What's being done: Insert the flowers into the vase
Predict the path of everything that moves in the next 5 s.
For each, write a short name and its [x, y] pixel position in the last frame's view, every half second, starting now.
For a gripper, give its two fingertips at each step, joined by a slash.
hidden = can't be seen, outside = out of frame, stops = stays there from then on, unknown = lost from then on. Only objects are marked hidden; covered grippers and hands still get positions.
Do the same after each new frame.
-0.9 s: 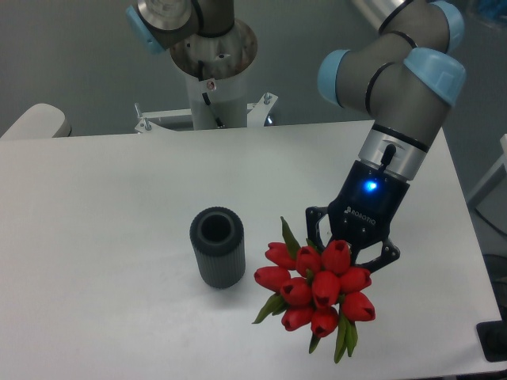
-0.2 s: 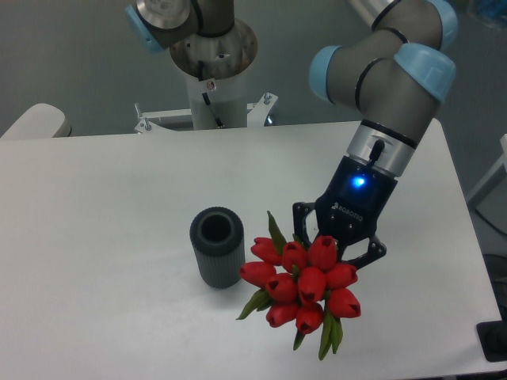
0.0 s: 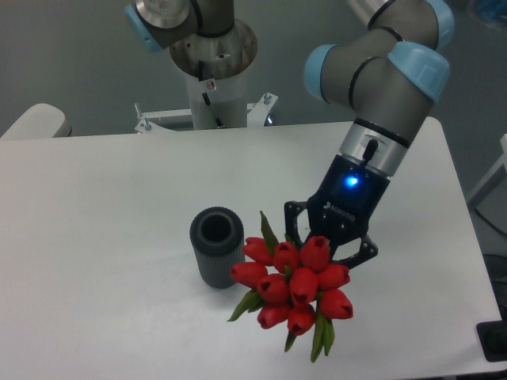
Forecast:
red tulip bouquet: [292, 286] [265, 288] [253, 237] [219, 174] [195, 161] [187, 165] [188, 174] [189, 181] [192, 187] [198, 194] [200, 202]
gripper: [308, 290]/[293, 281] [280, 295]/[263, 285] [257, 261]/[242, 249] [222, 213]/[208, 200] [199, 201]/[186, 188] [195, 205]/[184, 193] [194, 209]/[184, 198] [196, 215]/[186, 204] [198, 219]/[189, 208] [208, 224]/[198, 214] [212, 229]/[198, 215]

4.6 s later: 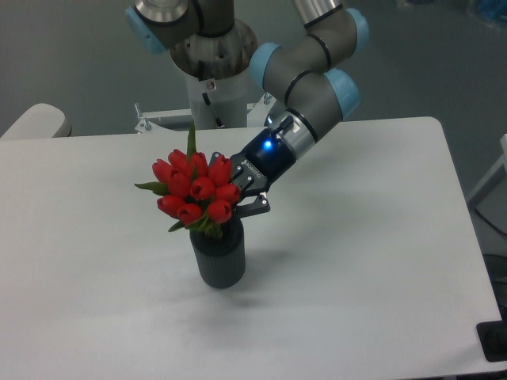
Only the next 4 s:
red tulip bouquet: [199, 195] [200, 202] [202, 210] [204, 218] [204, 222] stops
gripper: [207, 224]/[198, 214] [212, 231]/[198, 215] [232, 236]/[200, 202] [254, 233]/[218, 201] [287, 229]/[248, 200] [372, 247]/[325, 222] [459, 283]/[402, 259] [495, 310]/[435, 282] [490, 296]/[436, 265]

